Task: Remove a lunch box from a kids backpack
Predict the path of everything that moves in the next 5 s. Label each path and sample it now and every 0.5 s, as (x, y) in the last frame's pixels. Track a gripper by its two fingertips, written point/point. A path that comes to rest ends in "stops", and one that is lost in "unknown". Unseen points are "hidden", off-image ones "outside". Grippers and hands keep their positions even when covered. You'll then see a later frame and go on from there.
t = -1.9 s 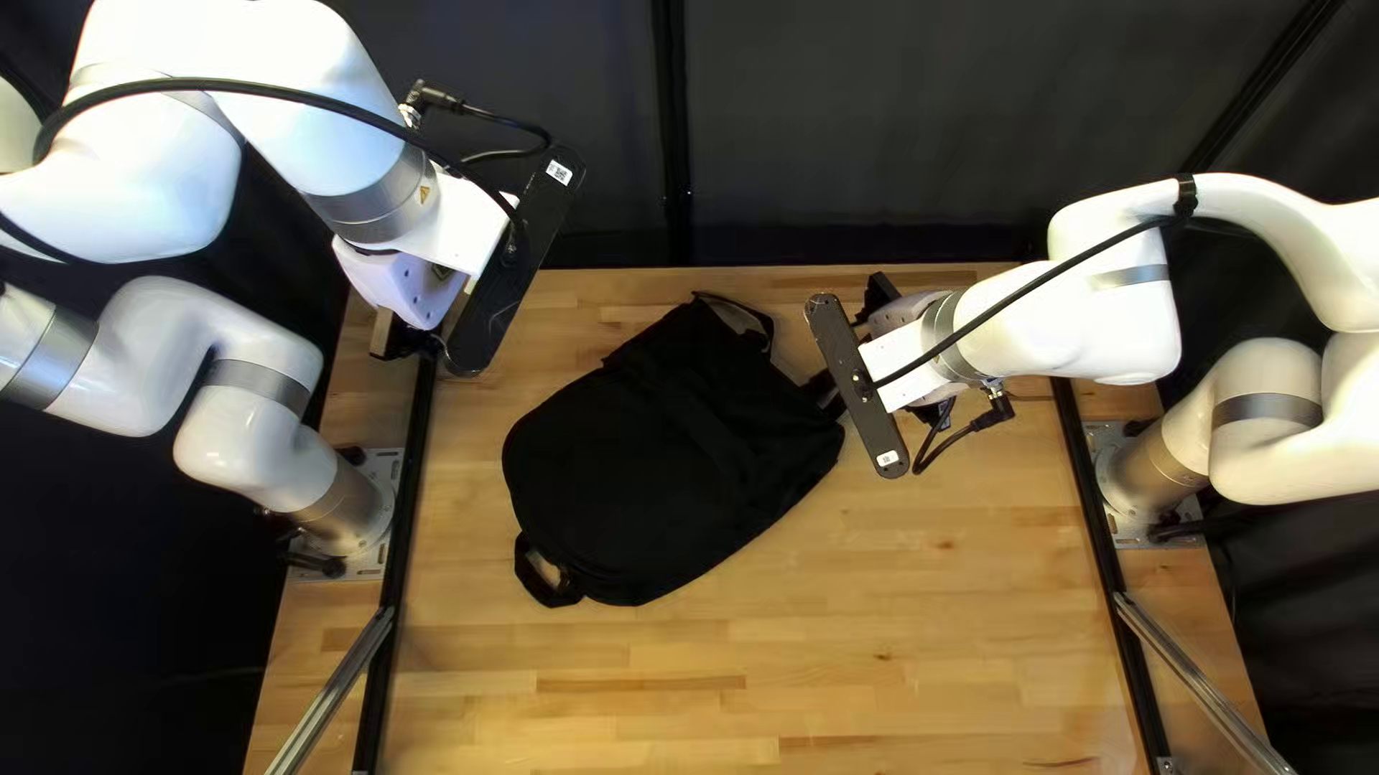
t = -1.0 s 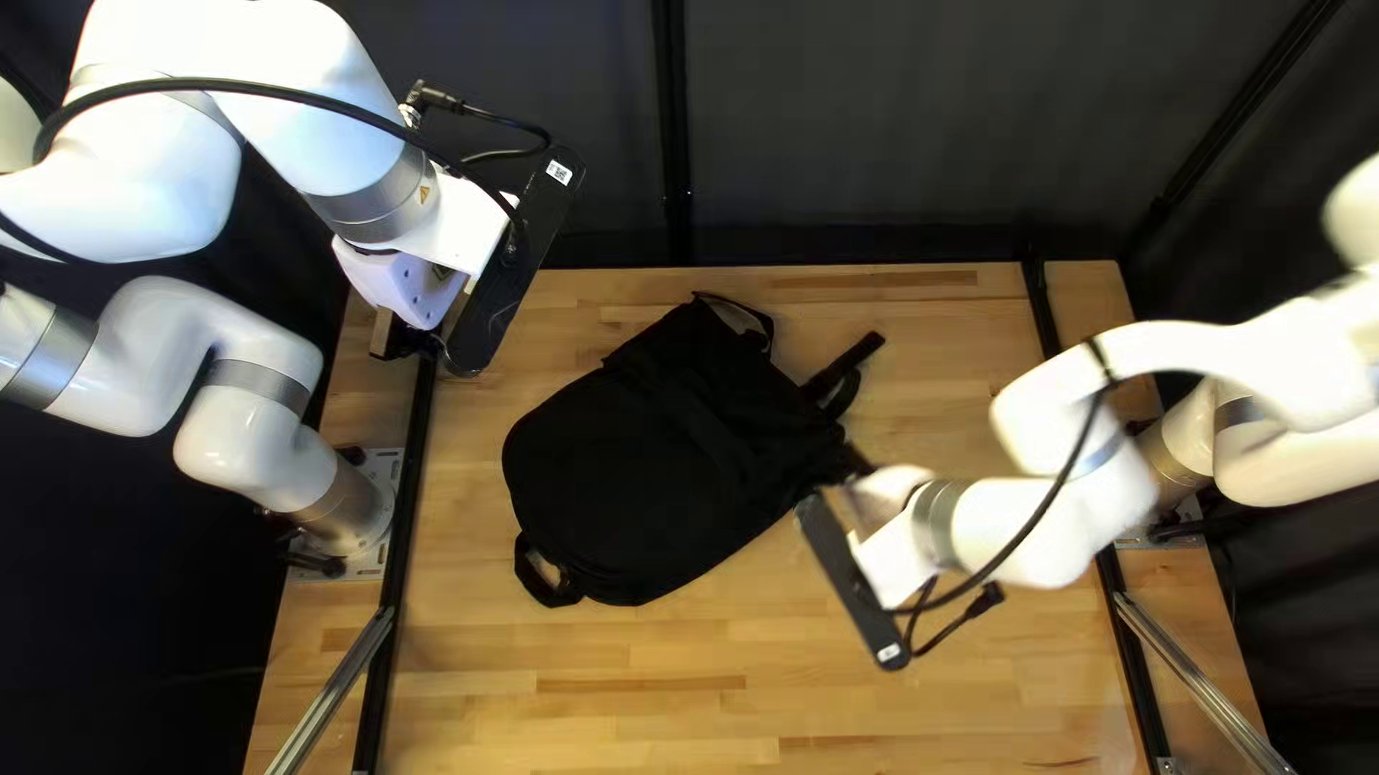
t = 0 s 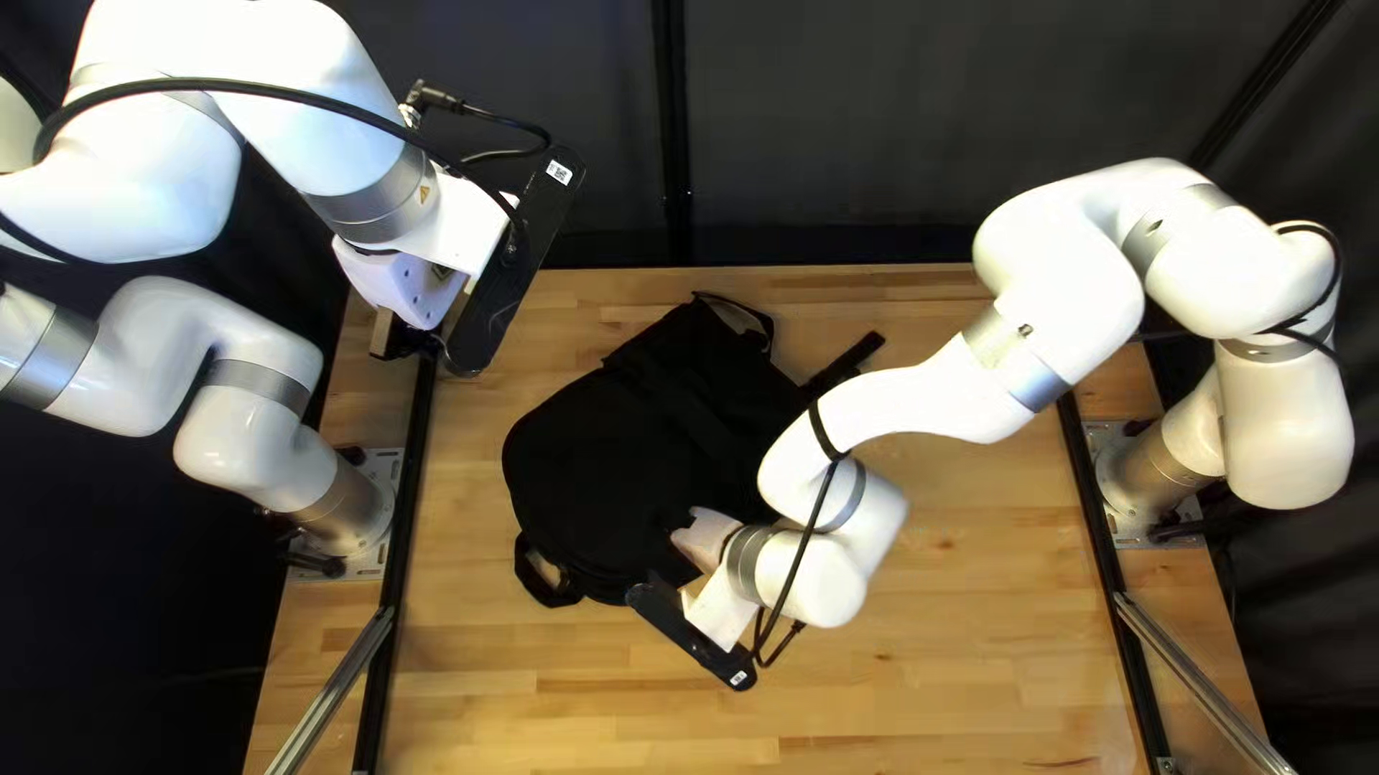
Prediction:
black backpack: (670, 454) (672, 452) (702, 452) (756, 460) (767, 453) (744, 434) (727, 422) stops
robot's left gripper: (481, 261)/(436, 347) (481, 261)/(436, 347) (481, 261)/(436, 347) (481, 261)/(436, 347) (481, 261)/(436, 347) (481, 278)/(439, 363) (493, 376)/(470, 467) (514, 445)/(515, 525) (523, 510)/(534, 584) (552, 517)/(572, 584) (573, 515)/(602, 576)
robot's right gripper: (708, 564)/(658, 522) (691, 524)/(691, 524) (751, 499)/(751, 499) (850, 502)/(850, 502) (771, 486)/(771, 486) (753, 457)/(753, 457) (749, 450)/(749, 450) stops

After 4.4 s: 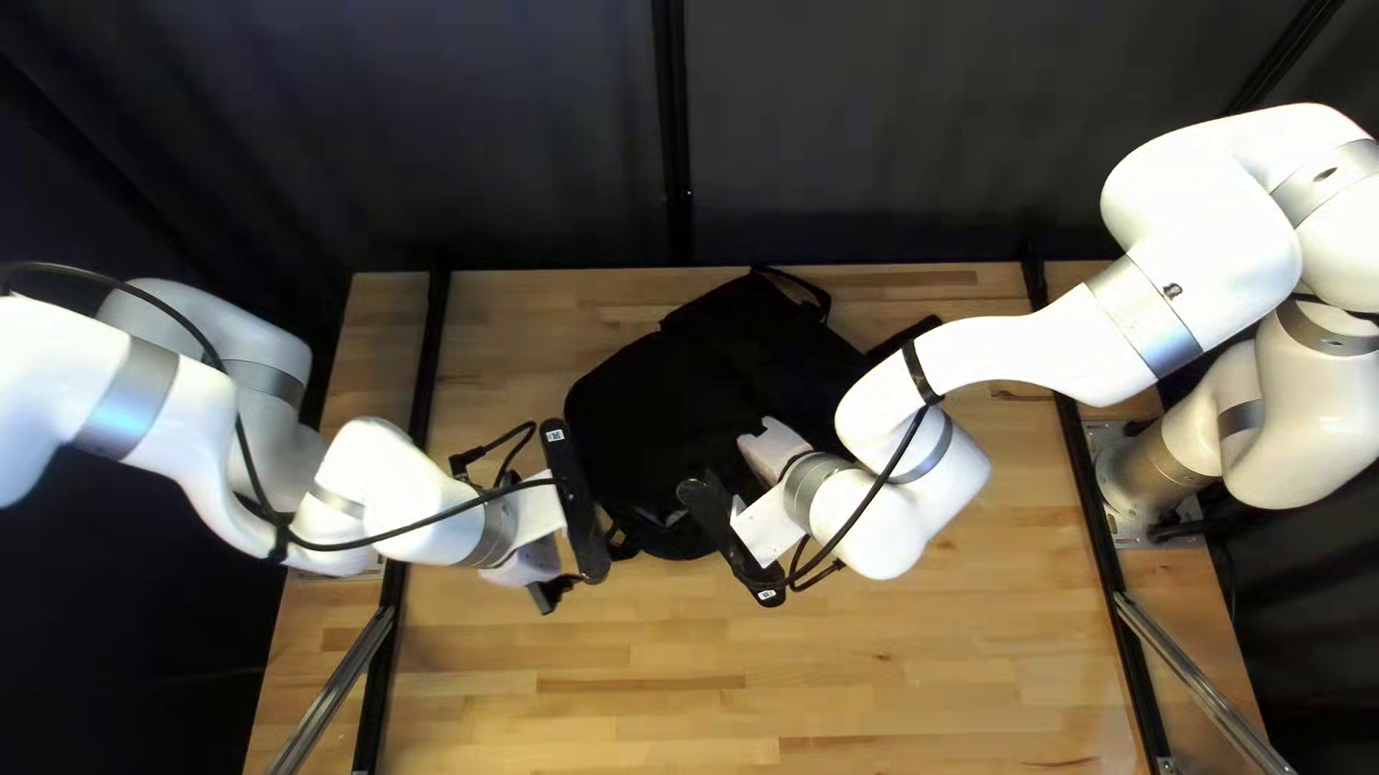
black backpack: (722, 418) (720, 417) (718, 416) (716, 416) (723, 419) (742, 426) (762, 433) (767, 444) (767, 456) stops
robot's left gripper: (546, 516)/(565, 584) (568, 516)/(596, 579) (583, 514)/(610, 574) (594, 526)/(603, 549) (599, 528)/(599, 528) (591, 508)/(591, 508) (593, 483)/(593, 483) (581, 452)/(581, 452) (581, 418)/(581, 418) (597, 392)/(597, 392) (622, 373)/(622, 373)
robot's right gripper: (744, 445)/(744, 445) (743, 442)/(743, 442) (738, 442)/(738, 442) (734, 443)/(734, 443) (740, 448)/(740, 448) (763, 464)/(763, 464) (781, 481)/(781, 481) (783, 501)/(783, 501) (783, 518)/(783, 518) (777, 527)/(777, 527) (773, 531)/(773, 531)

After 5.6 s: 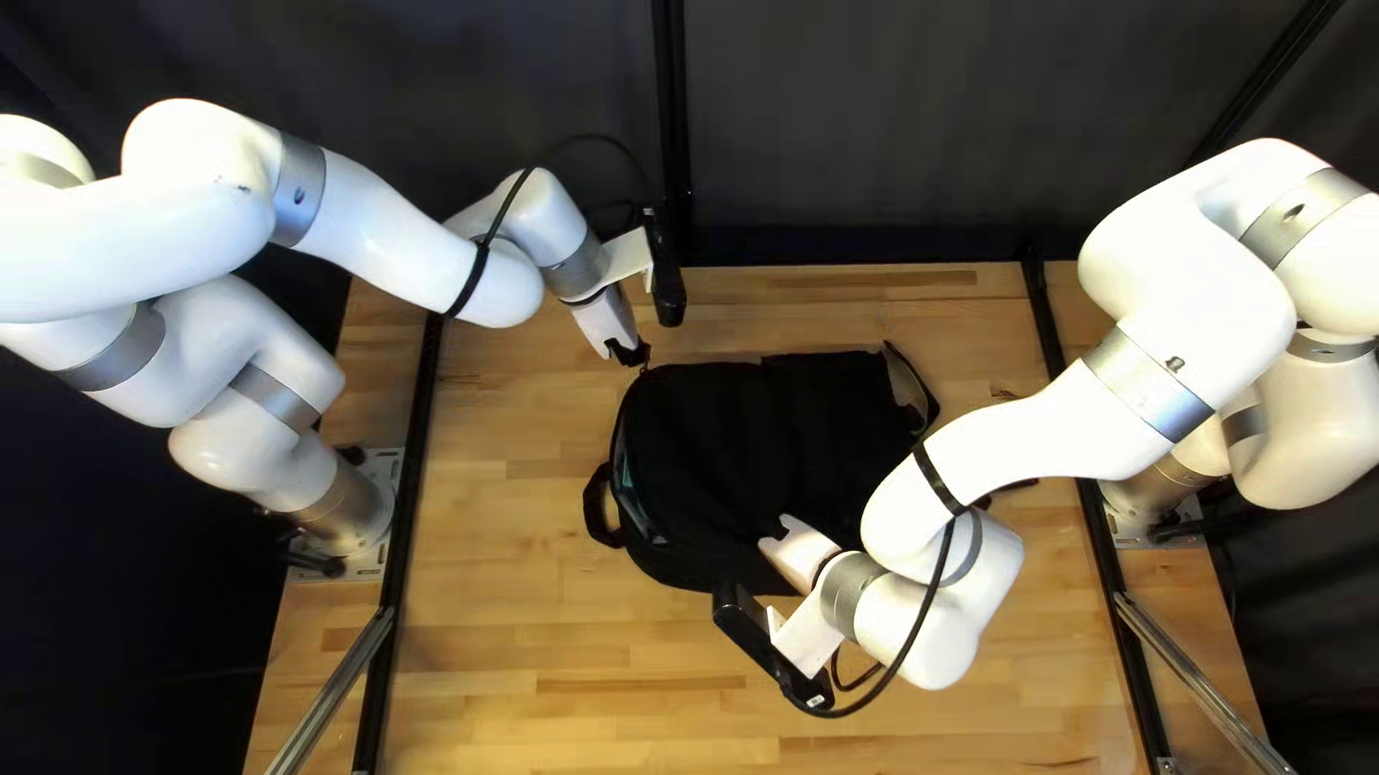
black backpack: (771, 476) (775, 478) (777, 480) (779, 481) (785, 482) (815, 470) (860, 452) stops
teal lunch box: (696, 471) (699, 467) (702, 462) (704, 462) (710, 465) (743, 467) (795, 471) stops
robot's left gripper: (640, 355)/(640, 355) (658, 345)/(658, 345) (675, 329)/(675, 329) (689, 299)/(695, 347) (623, 270)/(629, 322) (567, 316)/(574, 376) (583, 324)/(588, 389) (565, 319)/(569, 386) (549, 329)/(554, 397) stops
robot's right gripper: (761, 538)/(761, 538) (754, 540)/(754, 540) (749, 542)/(749, 542) (746, 543)/(746, 543) (760, 538)/(760, 538) (824, 517)/(824, 517) (923, 515)/(875, 476) (878, 551)/(831, 495) (802, 572)/(772, 504) (797, 555)/(773, 486) (777, 541)/(757, 472)

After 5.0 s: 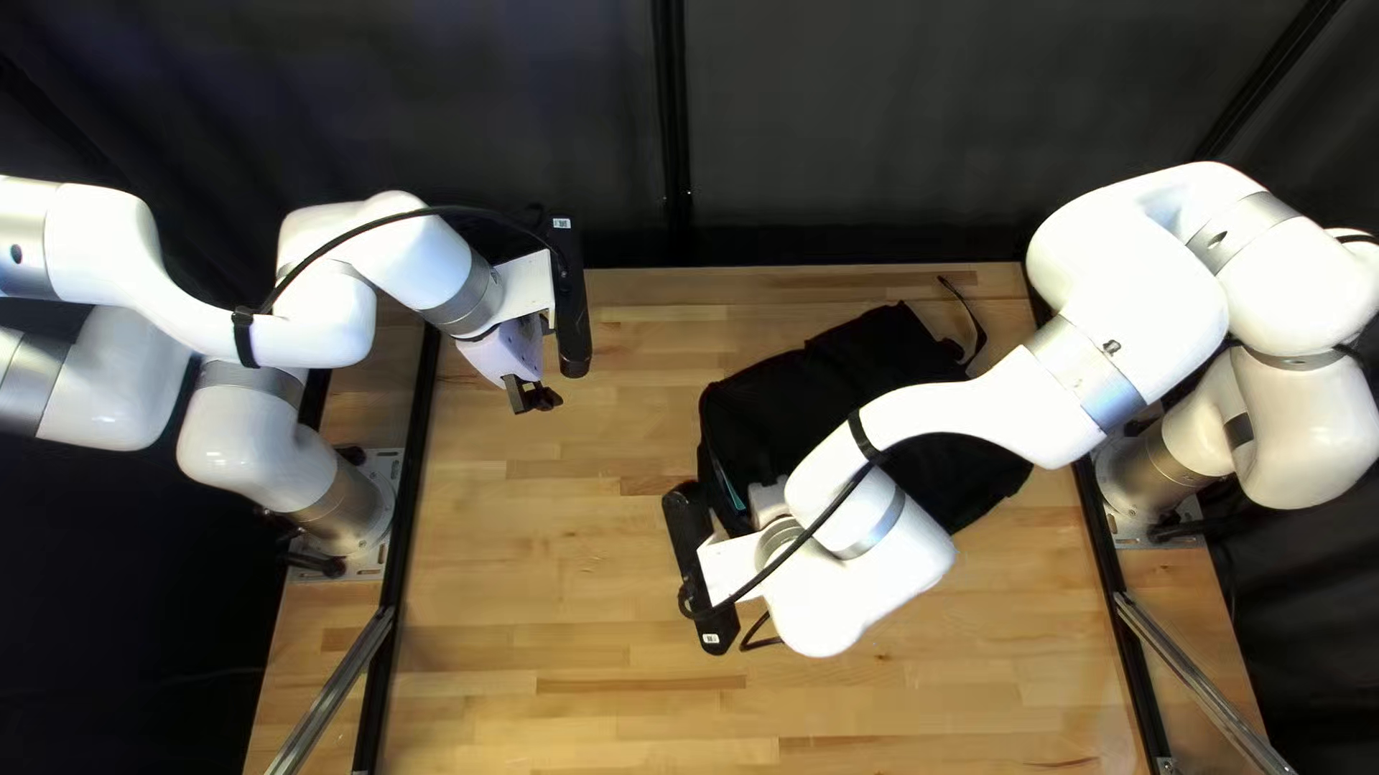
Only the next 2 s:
robot's right gripper: (778, 540)/(758, 471) (775, 534)/(763, 486) (783, 501)/(783, 501) (788, 486)/(788, 486) (812, 433)/(812, 433)

